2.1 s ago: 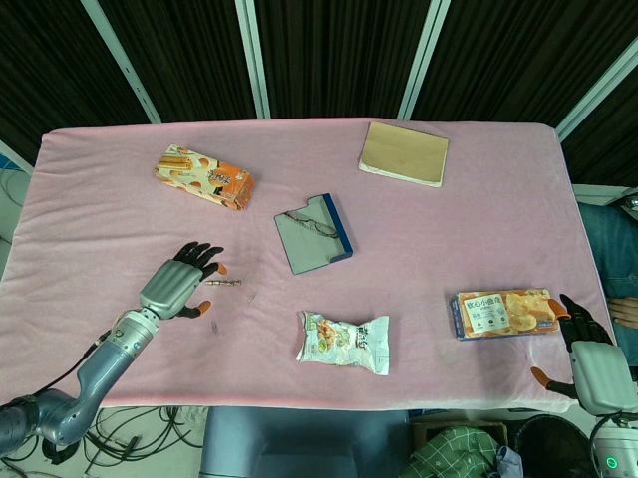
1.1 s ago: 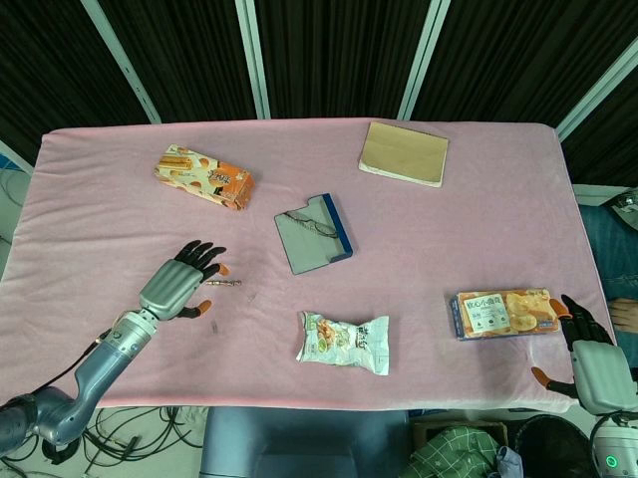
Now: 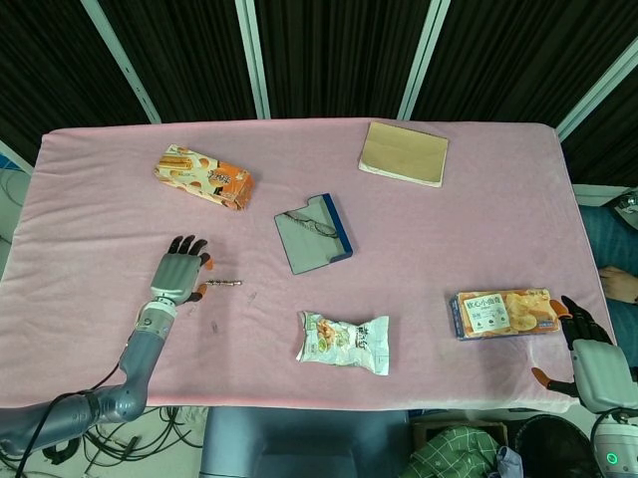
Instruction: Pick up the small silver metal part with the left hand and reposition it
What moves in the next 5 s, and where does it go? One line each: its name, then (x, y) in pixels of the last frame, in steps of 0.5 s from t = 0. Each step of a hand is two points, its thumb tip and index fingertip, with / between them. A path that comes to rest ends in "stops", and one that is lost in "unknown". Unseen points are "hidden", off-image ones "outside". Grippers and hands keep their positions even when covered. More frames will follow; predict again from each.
small silver metal rod: (223, 283) (223, 283) (223, 283) (223, 283) (224, 283) (224, 283) (224, 284) (216, 282) (201, 274) (186, 263) (184, 251)
left robot hand: (205, 285)/(210, 268) (202, 287)/(206, 276) (205, 285)/(207, 279) (206, 285)/(208, 280) (208, 284)/(209, 280) (209, 284)/(210, 280) (209, 283)/(210, 279) (201, 278)/(202, 273) (189, 270)/(191, 265) (180, 262)/(182, 257) (179, 250)/(181, 245)
person's left hand: (608, 267)/(599, 272) (609, 269)/(599, 273) (610, 270)/(600, 274) (605, 287)/(606, 296) (610, 302)/(608, 308) stops
person's right hand: outside outside outside (624, 265)/(614, 257) (611, 289)/(605, 279) stops

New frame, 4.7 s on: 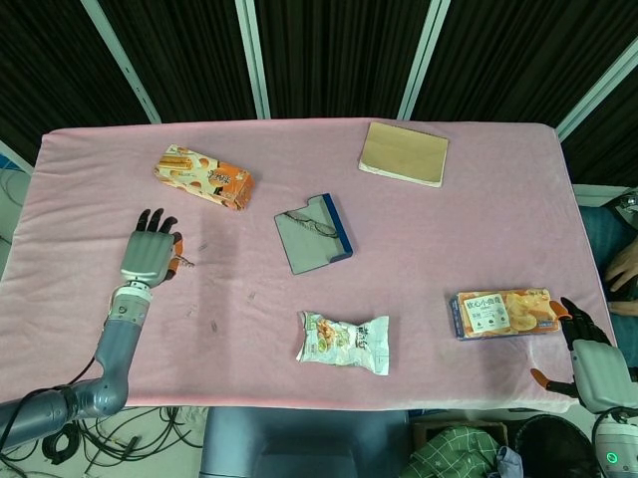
small silver metal rod: (180, 259) (186, 246) (187, 241) (181, 240) (138, 261) (134, 266) (147, 266) (162, 273) (173, 299) (177, 304) (188, 304)
paper clip: (202, 246) (202, 246) (199, 246) (193, 247) (153, 265) (148, 270) (160, 270) (172, 278) (184, 304) (186, 310) (198, 309)
paper clip: hidden (162, 271) hidden (162, 271) (162, 271) (162, 271) (162, 270) (172, 278) (184, 304) (186, 310) (198, 309)
left robot hand: (176, 259)/(178, 254) (181, 244)/(183, 239) (183, 238)/(185, 234) (178, 238)/(180, 233) (134, 259)/(136, 255) (129, 265)/(131, 261) (143, 264)/(145, 260) (157, 272)/(159, 267) (166, 297)/(169, 293) (175, 304)/(178, 300) (185, 303)/(188, 299)

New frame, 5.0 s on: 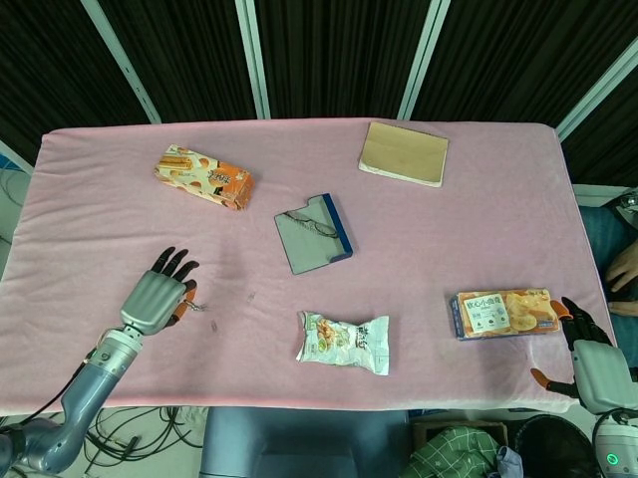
small silver metal rod: (188, 304) (198, 314) (207, 316) (223, 300) (241, 286) (244, 291) (241, 290) (250, 288) (257, 290) (250, 293) (234, 291)
paper clip: (198, 309) (208, 319) (218, 320) (234, 304) (250, 291) (253, 295) (251, 294) (259, 292) (266, 294) (262, 295) (251, 297)
paper clip: (198, 309) (208, 319) (217, 321) (232, 305) (249, 292) (251, 296) (249, 295) (257, 293) (264, 295) (259, 297) (251, 297)
paper clip: (200, 308) (210, 318) (219, 320) (233, 305) (249, 292) (251, 296) (249, 295) (257, 293) (264, 295) (259, 297) (251, 297)
paper clip: (214, 327) (214, 327) (217, 323) (231, 308) (248, 295) (250, 299) (247, 298) (256, 296) (264, 298) (258, 300) (251, 298)
paper clip: (252, 297) (252, 297) (252, 297) (252, 297) (252, 297) (252, 297) (250, 295) (259, 293) (266, 295) (260, 297) (251, 298)
left robot hand: (185, 303)/(188, 299) (194, 313)/(197, 309) (203, 315)/(206, 311) (219, 298)/(222, 294) (237, 284)/(240, 280) (241, 288)/(244, 285) (239, 289)/(242, 286) (246, 287)/(249, 283) (253, 288)/(255, 285) (242, 289)/(245, 286) (217, 296)/(238, 261)

